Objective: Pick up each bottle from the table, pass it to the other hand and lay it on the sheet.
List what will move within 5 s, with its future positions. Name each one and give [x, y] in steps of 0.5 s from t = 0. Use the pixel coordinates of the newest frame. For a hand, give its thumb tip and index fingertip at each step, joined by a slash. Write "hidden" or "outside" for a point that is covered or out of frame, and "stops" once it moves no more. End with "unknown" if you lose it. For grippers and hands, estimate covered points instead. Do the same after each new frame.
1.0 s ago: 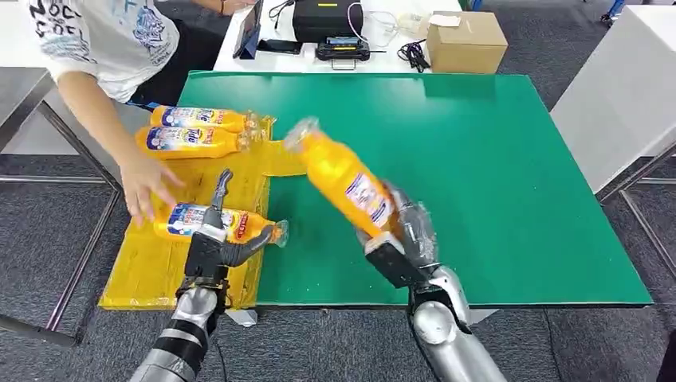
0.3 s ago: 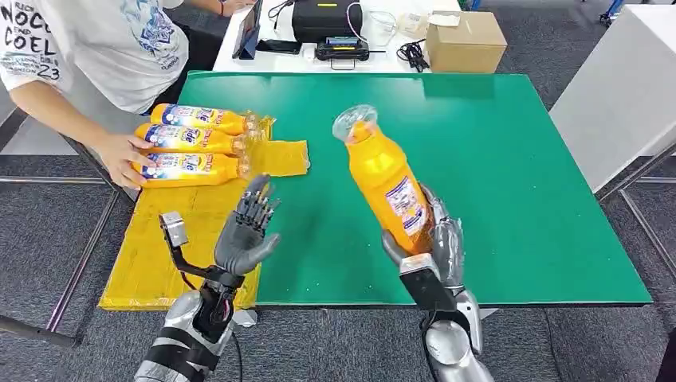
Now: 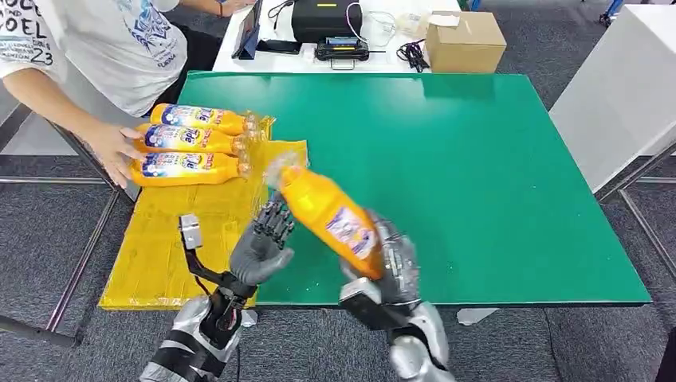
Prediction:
orange detergent bottle: [328, 221] [294, 232] [271, 237] [270, 240] [268, 241] [252, 215] [232, 193] [199, 194] [184, 208] [188, 219] [194, 219]
left robot hand: [290, 253]/[281, 196] [301, 263]/[302, 201] [297, 254]/[294, 197] [293, 250]/[288, 206] [293, 247]/[283, 212] [270, 223]/[259, 186] [234, 218]/[237, 164] [215, 213]/[224, 171] [207, 220]/[208, 187] [214, 228]/[213, 198] [235, 221]/[230, 186]
right robot hand: [345, 263]/[368, 211] [316, 275]/[325, 221] [295, 282]/[301, 225] [292, 282]/[298, 227] [290, 281]/[300, 226] [294, 261]/[335, 180] [326, 250]/[356, 150] [339, 251]/[364, 142] [336, 248]/[354, 144] [327, 249]/[340, 150] [322, 248]/[332, 157]
human hand on the left: [143, 135]/[144, 157] [135, 151]/[132, 165] [157, 114]/[154, 127] stops
human hand on the right: [244, 0]/[256, 2] [243, 0]/[255, 2] [243, 0]/[255, 3] [235, 16]/[242, 22] [229, 30]/[231, 37] stops

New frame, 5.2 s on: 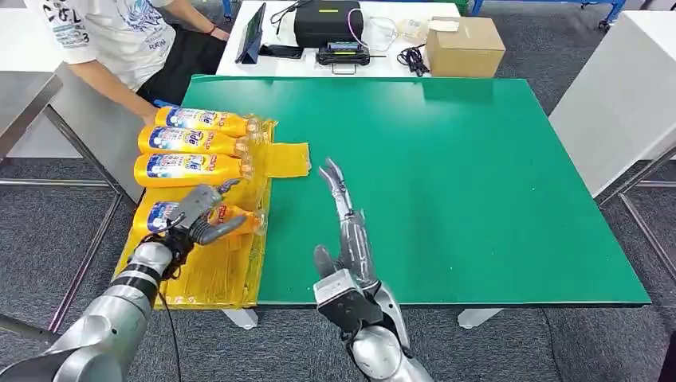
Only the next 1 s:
left robot hand: [244, 217]/[237, 181] [222, 210]/[192, 177] [199, 203]/[147, 173]
right robot hand: [320, 248]/[328, 159] [328, 249]/[364, 169] [336, 251]/[400, 180]
human hand on the left: [162, 114]/[156, 129] [194, 82]/[197, 95] [226, 51]/[238, 61]

